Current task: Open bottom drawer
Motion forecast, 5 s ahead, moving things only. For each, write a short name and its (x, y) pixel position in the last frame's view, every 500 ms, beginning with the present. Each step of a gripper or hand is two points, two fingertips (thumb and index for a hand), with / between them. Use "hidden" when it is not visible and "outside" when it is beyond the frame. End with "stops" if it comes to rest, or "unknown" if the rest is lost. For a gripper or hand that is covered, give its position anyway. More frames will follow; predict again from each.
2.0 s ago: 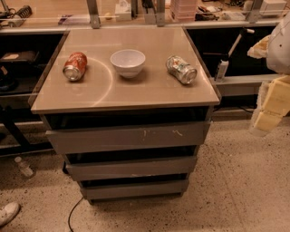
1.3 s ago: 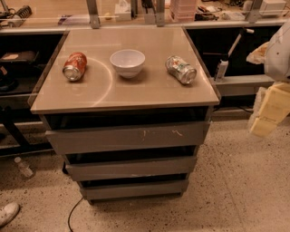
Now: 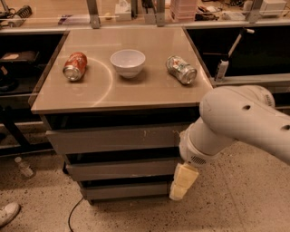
robot gripper: (180, 135)/(174, 198) (178, 139)/(171, 202) (166, 159)/(158, 217) (158, 173)/(146, 226) (153, 175)/(140, 225) (154, 176)/(140, 225) (156, 178)/(143, 224) (162, 181)/(149, 222) (164, 182)/(151, 222) (163, 184)/(150, 222) (162, 184)/(150, 220)
human hand: outside outside outside (1, 173)/(5, 195) outside outside (10, 198)/(1, 199) outside outside outside outside

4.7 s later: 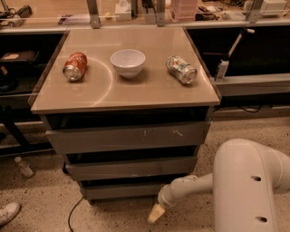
robot gripper: (162, 185)/(150, 222) (162, 184)/(150, 219) (162, 182)/(149, 217) (162, 181)/(149, 214) (163, 179)/(150, 212) (162, 178)/(150, 209) (161, 180)/(150, 204) (159, 185)/(152, 196) (157, 188)/(153, 196) stops

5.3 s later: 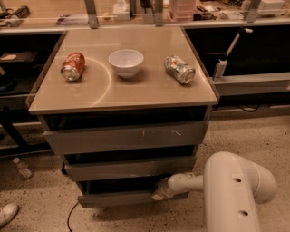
gray drawer: (134, 193) (135, 193) (135, 194) (135, 196) (135, 198) (136, 199) (136, 200) (136, 201) (136, 202) (137, 203) (137, 205)
robot gripper: (156, 189)/(152, 197) (157, 190)/(153, 199) (157, 192)/(154, 201) (158, 196)/(154, 205) (159, 201)/(155, 209) (159, 204)/(156, 213) (159, 206)/(156, 215) (160, 207)/(157, 216) (160, 209)/(157, 217) (161, 211)/(157, 220) (161, 213)/(158, 223)

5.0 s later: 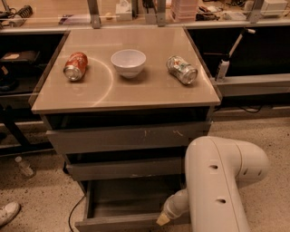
gray drawer: (137, 205) (137, 205) (137, 207) (137, 208) (137, 209) (137, 210) (137, 209) (138, 211) stops
robot gripper: (161, 213)/(158, 223) (162, 214)/(158, 224) (162, 216)/(159, 226) (163, 218)/(159, 228) (163, 220)/(160, 230) (165, 221)/(162, 230) (165, 221)/(162, 230) (166, 224)/(163, 230) (167, 226)/(164, 230) stops

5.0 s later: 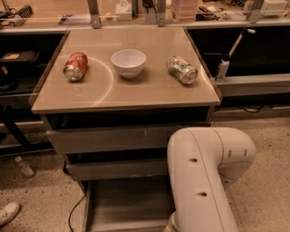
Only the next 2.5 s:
gray drawer: (138, 213) (138, 215) (138, 217) (138, 218) (139, 219) (139, 220)

